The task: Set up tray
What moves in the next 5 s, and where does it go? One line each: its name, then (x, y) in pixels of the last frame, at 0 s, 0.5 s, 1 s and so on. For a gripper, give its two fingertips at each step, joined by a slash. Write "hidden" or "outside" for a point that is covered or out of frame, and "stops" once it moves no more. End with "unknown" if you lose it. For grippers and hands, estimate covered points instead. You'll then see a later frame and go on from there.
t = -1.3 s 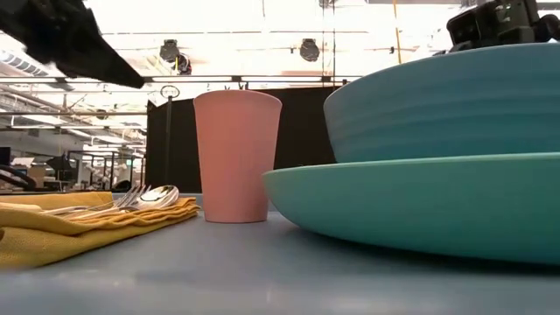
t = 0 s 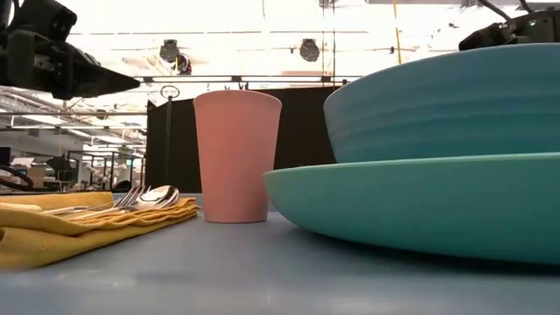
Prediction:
robot's left gripper: (139, 78)/(139, 78) (132, 70)/(132, 70) (125, 38)/(125, 38) (142, 66)/(142, 66) (127, 56)/(127, 56) (133, 75)/(133, 75) stops
robot's right gripper: (418, 90)/(418, 90) (428, 83)/(428, 83) (446, 84)/(446, 84) (447, 79)/(447, 79) (451, 80)/(451, 80) (454, 93)/(454, 93) (453, 87)/(453, 87) (453, 87)/(453, 87) (453, 57)/(453, 57) (453, 57)/(453, 57) (439, 107)/(439, 107)

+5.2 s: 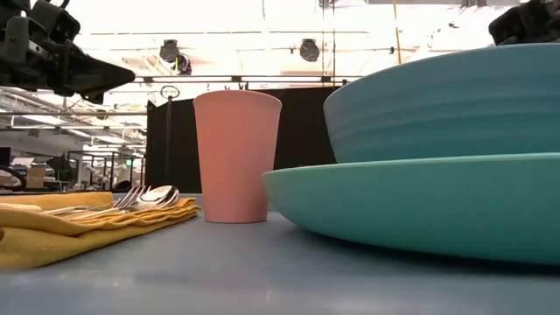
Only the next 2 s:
robot's right gripper: (443, 102)/(443, 102) (451, 116)/(451, 116) stops

